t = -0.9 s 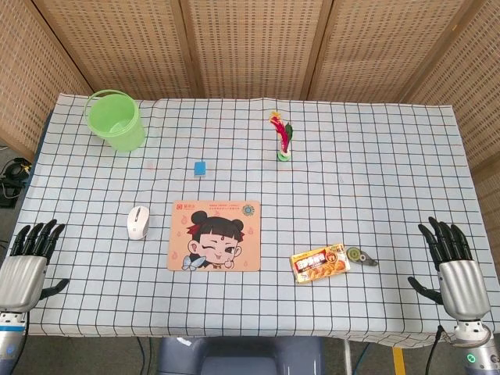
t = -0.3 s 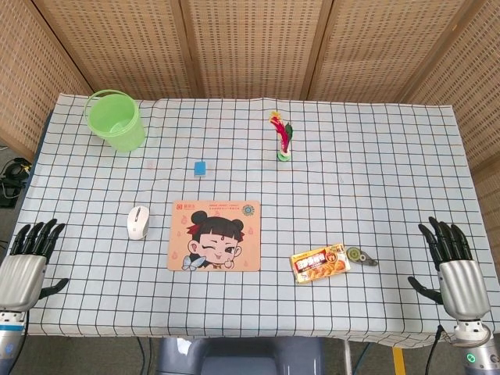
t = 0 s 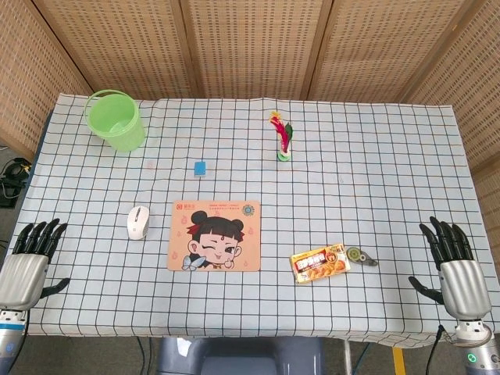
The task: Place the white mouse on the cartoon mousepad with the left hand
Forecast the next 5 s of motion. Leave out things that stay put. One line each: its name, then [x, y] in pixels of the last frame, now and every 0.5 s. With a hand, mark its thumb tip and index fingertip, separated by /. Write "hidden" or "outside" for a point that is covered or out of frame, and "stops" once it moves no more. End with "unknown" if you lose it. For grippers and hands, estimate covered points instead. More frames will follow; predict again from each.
white computer mouse: [138, 223] [138, 223] [138, 223] [138, 223] [138, 223] [139, 223] [142, 223] [166, 224] [196, 231] [206, 233] [212, 233]
left robot hand: [70, 279]/[67, 223] [79, 262]/[89, 210] [90, 237]/[119, 200] [114, 233]/[147, 205] [122, 233]/[154, 208] [126, 233]/[156, 211] [130, 232]/[159, 213] [154, 231]/[181, 215] [184, 236]/[209, 223] [193, 238]/[220, 225] [195, 239]/[228, 223]
right robot hand: [409, 277]/[420, 224] [412, 275]/[424, 222] [421, 270]/[436, 216] [432, 264]/[452, 213] [437, 262]/[458, 211] stops

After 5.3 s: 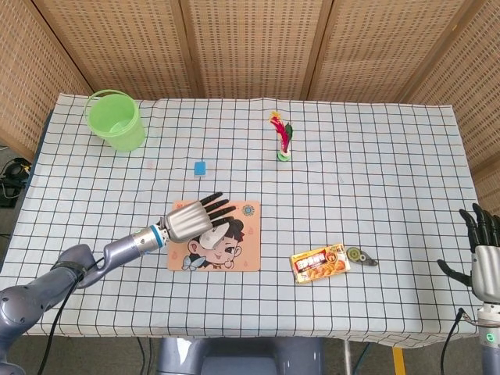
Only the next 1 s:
left robot hand: [195, 240]/[234, 219] [147, 251]/[170, 217] [100, 262]/[107, 215]
right robot hand: [437, 261]/[460, 209] [427, 264]/[445, 212] [417, 268]/[430, 215]

